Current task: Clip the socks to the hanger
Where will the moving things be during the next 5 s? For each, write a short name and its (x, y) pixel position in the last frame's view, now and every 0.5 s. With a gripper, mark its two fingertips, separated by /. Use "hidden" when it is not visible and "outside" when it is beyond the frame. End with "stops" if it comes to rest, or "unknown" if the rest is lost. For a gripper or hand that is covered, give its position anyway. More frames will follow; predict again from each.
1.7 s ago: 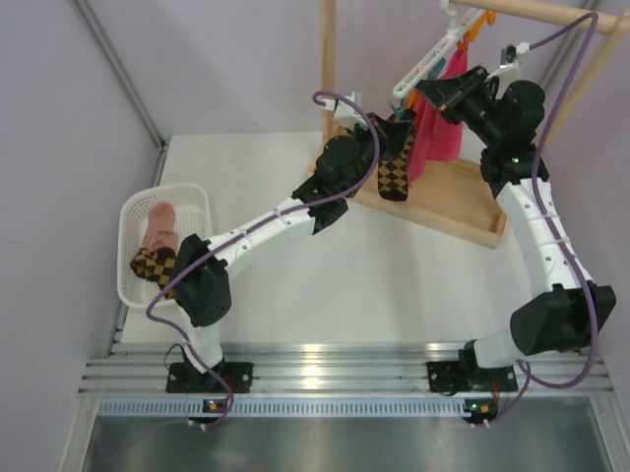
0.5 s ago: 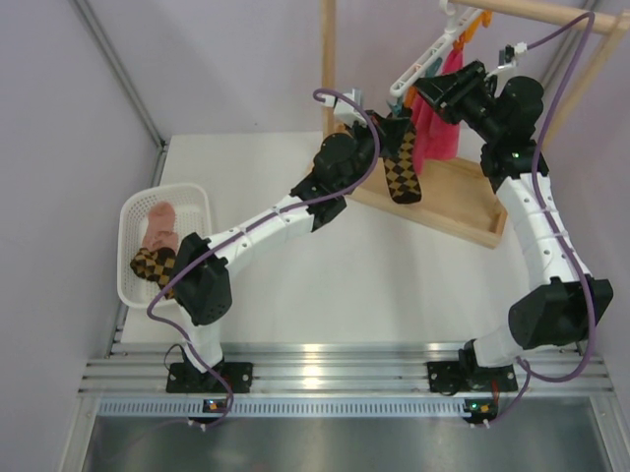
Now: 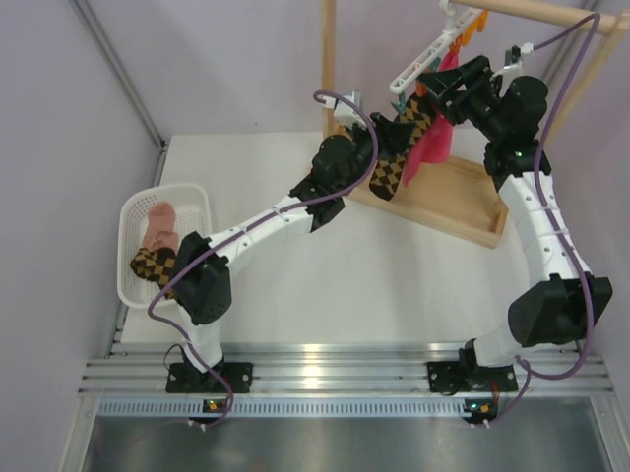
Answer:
robot's left gripper: (402, 124)/(414, 123) (390, 143)/(407, 149) (398, 125)/(415, 136) (407, 114)/(420, 123) (411, 115)/(416, 118) (409, 115)/(413, 118) (409, 116)/(413, 119) (409, 117)/(413, 120) (407, 114)/(413, 119) (371, 130)/(391, 146) (163, 172)/(182, 183)
robot's right gripper: (420, 76)/(428, 91) (427, 86)/(438, 98) (424, 93)/(436, 96) (423, 96)/(434, 97) (421, 99)/(432, 98) (400, 97)/(415, 89) (400, 106)/(416, 98) (389, 110)/(400, 103) (397, 95)/(398, 95) stops

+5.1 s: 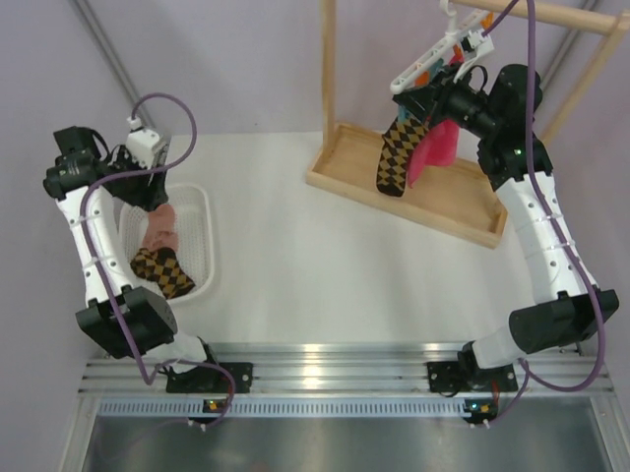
brown argyle sock: (162, 271) (162, 271) (162, 271) (165, 270) (167, 258) (175, 230) (184, 203) (184, 229) (184, 246) stops
pale pink sock: (160, 228) (160, 228) (160, 228) (162, 228) (161, 225) (164, 226) (170, 229) (174, 230) stops
robot's left gripper: (151, 185)/(170, 196) (148, 265)/(153, 284) (171, 280)/(169, 298) (181, 271)/(180, 286) (186, 262)/(186, 262) (181, 200)/(181, 200) (177, 174)/(177, 174) (179, 206)/(179, 206) (156, 212)/(171, 214) (171, 263)/(179, 271) (188, 268)/(197, 278)

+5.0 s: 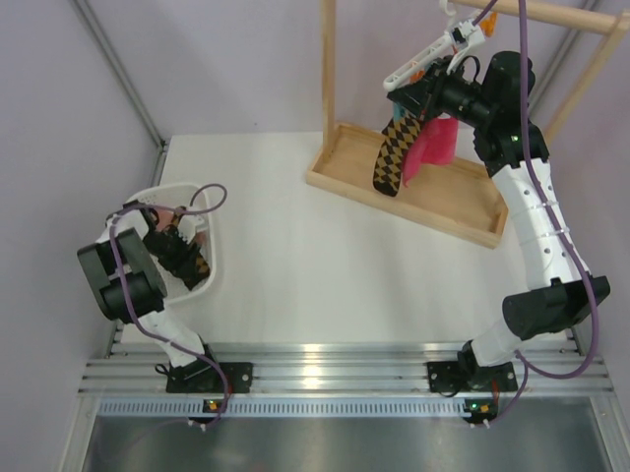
brown argyle sock: (396, 150) (396, 150) (395, 150) (394, 149) (391, 146) (393, 142) stops
brown argyle sock: (184, 250) (185, 248) (204, 231) (244, 193) (306, 167) (330, 158) (352, 149) (359, 144) (363, 141) stops
robot's left gripper: (188, 268)/(197, 277) (189, 268)/(189, 268) (181, 228)/(181, 228) (209, 175)/(209, 175) (296, 148)/(296, 148) (350, 137)/(350, 137) (356, 130)/(356, 130) (357, 126)/(357, 126) (362, 119)/(362, 119) (366, 118)/(366, 118) (367, 113)/(367, 113)
robot's right gripper: (390, 93)/(391, 93) (390, 93)/(391, 93) (390, 93)/(391, 93) (388, 90)/(389, 89) (383, 83)/(384, 83) (384, 75)/(384, 75) (386, 73)/(386, 74) (386, 73)/(386, 74) (385, 76)/(385, 77) stops

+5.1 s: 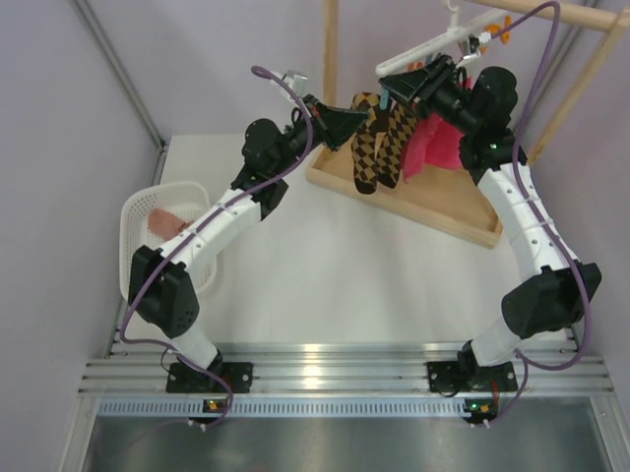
brown argyle sock: (366, 140) (365, 142) (363, 143) (361, 146) (360, 147) (360, 147) (360, 148) (359, 151) (354, 157) (355, 148) (356, 143)
robot's left gripper: (367, 113)/(367, 113) (365, 112)/(365, 112) (363, 118)/(363, 118) (361, 124)/(361, 124) (361, 124)/(361, 124) (362, 125)/(362, 125) (362, 124)/(362, 124) (359, 134)/(359, 134) (355, 133)/(355, 133) (354, 125)/(354, 125) (358, 120)/(358, 120)
robot's right gripper: (383, 80)/(385, 85) (392, 89)/(400, 106) (397, 86)/(406, 98) (395, 91)/(408, 94) (383, 94)/(399, 89) (375, 98)/(392, 88) (378, 100)/(389, 94) (382, 90)/(384, 89) (377, 83)/(379, 83) stops

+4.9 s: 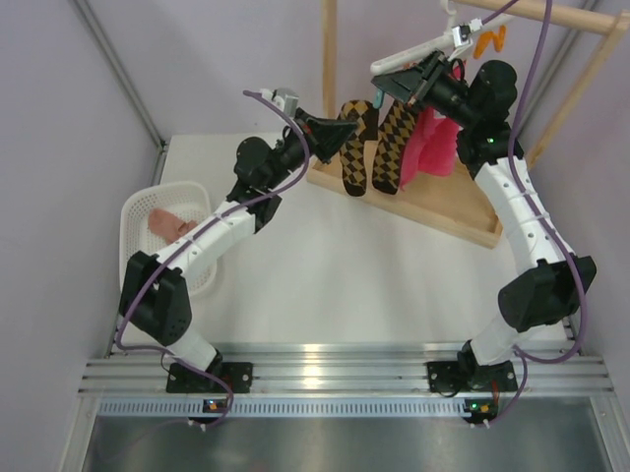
brown argyle sock: (393, 146) (392, 144) (392, 144) (391, 143) (392, 142) (392, 143) (391, 135) (389, 132) (390, 133) (392, 135) (388, 132)
brown argyle sock: (355, 143) (359, 143) (362, 140) (360, 139) (358, 140) (369, 146) (376, 145) (378, 148) (378, 148) (377, 147) (371, 141)
bright pink cloth: (432, 128) (432, 127) (431, 127) (430, 125) (431, 121) (431, 120) (432, 112) stops
robot's left gripper: (356, 123)/(356, 123) (359, 119)/(359, 119) (362, 115)/(362, 115) (363, 110)/(363, 110) (364, 111)/(364, 111) (358, 120)/(368, 128) (353, 111)/(366, 121) (374, 105)/(385, 112) (383, 94)/(397, 101) (386, 93)/(390, 95) (379, 86)/(384, 87)
robot's right gripper: (375, 80)/(376, 80) (375, 80)/(376, 81) (374, 80)/(375, 81) (373, 80)/(375, 83) (374, 79)/(378, 84) (375, 79)/(378, 84) (370, 75)/(374, 81) (369, 69)/(375, 78) (367, 72)/(374, 82) (369, 74)/(381, 85) (385, 100)/(400, 105)

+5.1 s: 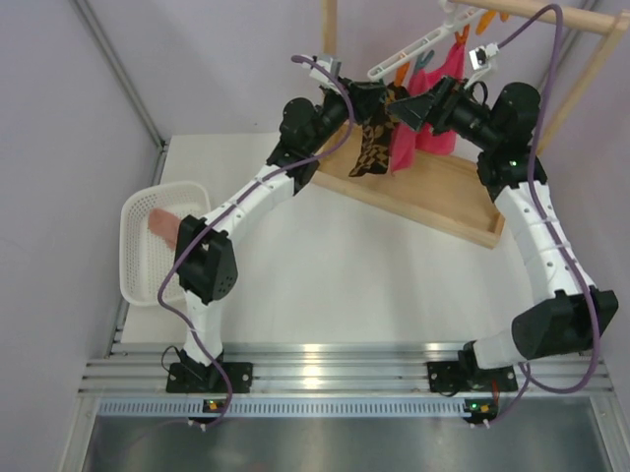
brown argyle sock: (385, 129) (381, 119) (381, 122) (380, 121) (380, 121) (380, 114) (377, 119) (379, 119) (381, 131) (373, 134) (371, 139)
brown argyle sock: (369, 138) (361, 125) (360, 125) (357, 122) (357, 122) (357, 116) (355, 120) (356, 120) (354, 125) (351, 128) (350, 136)
bright pink cloth: (428, 108) (425, 106) (425, 108) (424, 109) (424, 109) (422, 106) (422, 108) (424, 109) (425, 121) (419, 125) (416, 126)
robot's left gripper: (377, 83)/(383, 85) (365, 71)/(374, 73) (362, 68)/(373, 71) (361, 66)/(372, 69) (363, 65)/(373, 68) (363, 62)/(373, 65) (363, 60)/(373, 63) (362, 59)/(372, 62) (355, 60)/(370, 64) (347, 61)/(363, 66) (330, 63)/(353, 71)
robot's right gripper: (389, 105)/(407, 104) (444, 92)/(480, 77) (444, 70)/(472, 59) (469, 86)/(504, 67) (469, 92)/(489, 84) (478, 37)/(500, 31) (477, 27)/(498, 22) (484, 15)/(485, 15) (487, 29)/(487, 29) (480, 33)/(480, 33) (476, 34)/(476, 34)

